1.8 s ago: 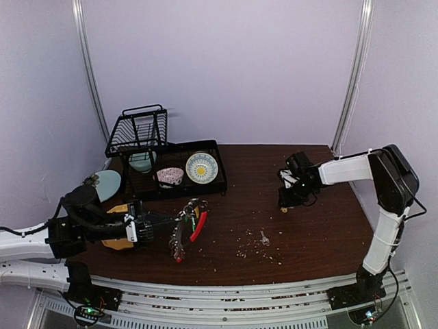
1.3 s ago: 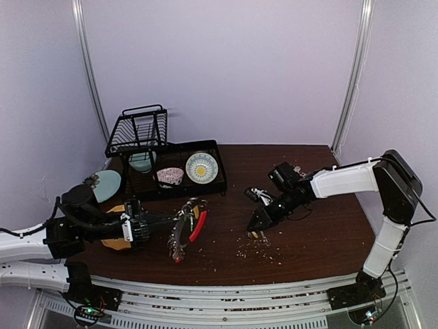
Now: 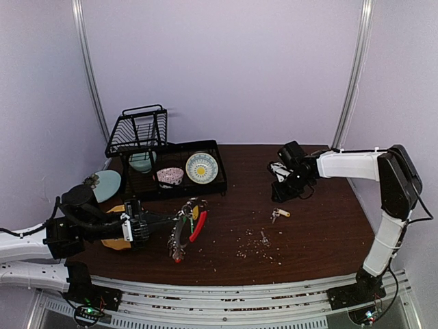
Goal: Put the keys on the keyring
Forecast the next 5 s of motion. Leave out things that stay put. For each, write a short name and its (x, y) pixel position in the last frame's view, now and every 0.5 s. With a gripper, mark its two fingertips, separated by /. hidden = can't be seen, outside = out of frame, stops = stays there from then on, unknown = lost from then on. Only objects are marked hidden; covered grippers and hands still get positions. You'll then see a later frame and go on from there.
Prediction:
key with yellow tag: (280, 215) (280, 215) (280, 215) (278, 217) (276, 219) (276, 219) (276, 219) (277, 218) (277, 218) (278, 217) (265, 210)
right gripper: (272, 200)/(276, 202) (272, 206)/(276, 207) (273, 211)/(276, 212) (275, 210)/(278, 211) (275, 205)/(279, 206) (277, 214)/(281, 215) (276, 217)/(280, 219) (275, 215)/(279, 217) (274, 214)/(278, 215) (273, 213)/(276, 214) (262, 203)/(264, 205)

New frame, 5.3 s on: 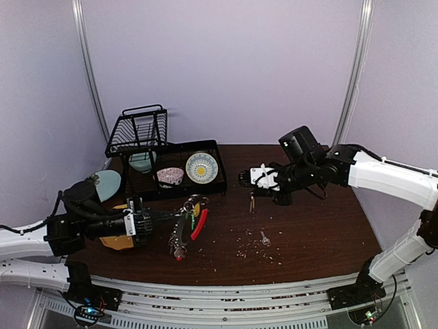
large keyring with red handle: (189, 224) (193, 228) (196, 241) (196, 250) (194, 258) (195, 257) (194, 240) (194, 223) (195, 218) stops
key with yellow tag: (252, 203) (224, 217) (231, 212) hidden hidden hidden (220, 184) (212, 200) (198, 229) (193, 227) (192, 223)
left gripper: (181, 214)/(181, 216) (186, 217)/(186, 219) (189, 230)/(189, 232) (191, 237)/(191, 239) (192, 242)/(192, 244) (194, 243)/(193, 245) (190, 229)/(190, 231) (186, 215)/(186, 217) (184, 209)/(184, 212) (185, 211)/(186, 213) (185, 212)/(186, 215)
right gripper: (251, 193)/(253, 195) (221, 206)/(221, 209) (226, 200)/(227, 202) (216, 215)/(217, 218) (202, 236)/(203, 239) (198, 237)/(200, 239) (207, 202)/(208, 205) (208, 189)/(209, 192) (195, 218)/(195, 221) (192, 216)/(192, 219) (191, 212)/(191, 215)

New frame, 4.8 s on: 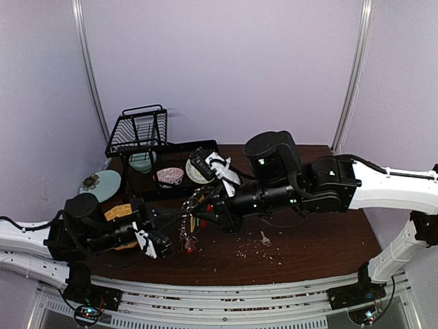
large keyring with red handle: (196, 215) (195, 215) (194, 216) (193, 218) (192, 217) (194, 210) (194, 208) (195, 209) (195, 207) (195, 205) (198, 210)
key with yellow tag: (192, 223) (192, 225) (192, 223) (189, 225) (187, 225) (186, 218) (189, 213) (188, 217) (182, 199) (180, 198) (181, 204)
left gripper: (185, 212)/(186, 215) (185, 212)/(186, 215) (185, 213)/(186, 215) (184, 213)/(185, 215) (183, 211)/(183, 213) (184, 203)/(185, 205) (187, 196)/(188, 198) (185, 197)/(186, 199) (180, 195)/(180, 197) (176, 192)/(177, 194) (176, 196)/(177, 198)
right gripper: (191, 212)/(192, 215) (190, 214)/(190, 217) (189, 212)/(190, 215) (186, 214)/(187, 217) (184, 213)/(185, 216) (184, 206)/(185, 209) (183, 202)/(184, 204) (178, 205)/(179, 209) (170, 215)/(171, 219) (170, 222)/(172, 226) (177, 213)/(178, 217)

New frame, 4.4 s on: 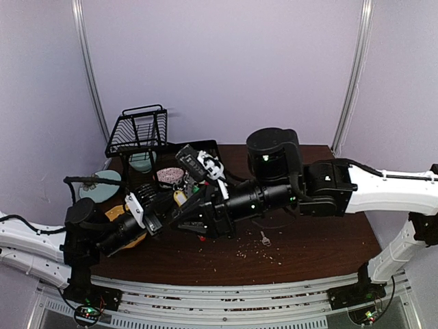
large keyring with red handle: (195, 204) (197, 210) (200, 215) (201, 218) (201, 217) (201, 219) (200, 219) (201, 218) (192, 203) (184, 193) (188, 195)
key with yellow tag: (180, 197) (181, 204) (181, 210) (182, 214) (183, 215) (184, 217) (185, 218) (192, 213) (191, 193) (187, 179) (191, 181)
left gripper: (176, 191)/(177, 193) (176, 195)/(177, 197) (176, 199)/(177, 201) (177, 202)/(178, 204) (178, 202)/(179, 204) (179, 205)/(180, 207) (180, 206)/(181, 208) (180, 200)/(182, 209) (177, 191)/(181, 204) (179, 189)/(183, 199) (187, 190)/(193, 200)
right gripper: (170, 223)/(171, 227) (176, 214)/(178, 218) (183, 204)/(184, 209) (186, 198)/(186, 203) (183, 199)/(184, 202) (184, 203)/(185, 206) (184, 205)/(185, 209) (189, 201)/(189, 204) (190, 186)/(191, 189) (188, 177)/(189, 180) (190, 176)/(192, 179)

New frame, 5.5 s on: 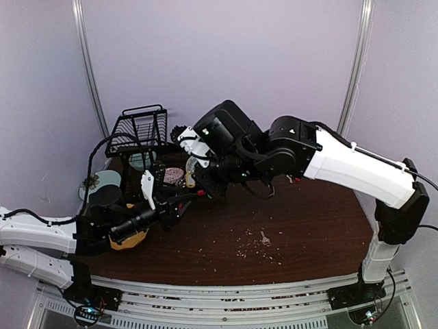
large keyring with red handle: (187, 194) (188, 190) (192, 193) (204, 201) (199, 214) (198, 218) (193, 209) (188, 202) (186, 203) (185, 205) (192, 209)
key with yellow tag: (190, 178) (190, 177) (188, 175) (198, 189) (194, 204) hidden (207, 191) (205, 186) hidden hidden hidden
left gripper: (188, 191)/(196, 195) (191, 189)/(194, 192) (190, 178)/(194, 185) (179, 185)/(181, 197) (188, 188)/(189, 197) (194, 191)/(196, 199) (193, 191)/(194, 196) (191, 188)/(191, 192) (191, 188)/(192, 192) (188, 190)/(189, 193) (188, 192)/(189, 197)
right gripper: (192, 174)/(193, 177) (192, 172)/(194, 175) (191, 175)/(192, 177) (201, 182)/(202, 185) (200, 194)/(201, 196) (198, 195)/(198, 198) (198, 190)/(200, 197) (197, 186)/(198, 192) (191, 187)/(192, 191) stops

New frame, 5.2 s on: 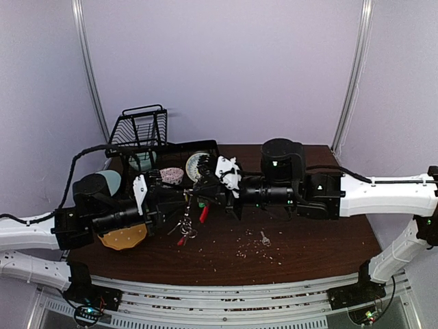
large keyring with red handle: (194, 210) (190, 214) (190, 212) (193, 209) (207, 202) (202, 212) (202, 218) (201, 220) (203, 222) (202, 223) (198, 218)
key with yellow tag: hidden hidden hidden hidden (200, 181) (196, 196) (193, 211) (195, 209) (196, 212) (194, 215) (192, 213)
left gripper: (188, 193)/(189, 199) (191, 193)/(192, 198) (192, 189)/(193, 194) (193, 188)/(195, 194) (194, 198)/(196, 220) (165, 195)/(169, 205) (190, 191)/(193, 204) (198, 197)/(199, 202) stops
right gripper: (190, 190)/(190, 193) (187, 191)/(188, 194) (190, 185)/(190, 188) (190, 181)/(190, 184) (203, 175)/(204, 178) (204, 186)/(205, 189) (200, 197)/(201, 200) (201, 198)/(201, 200) (201, 199)/(201, 202) (201, 200)/(201, 204) (199, 197)/(201, 200)

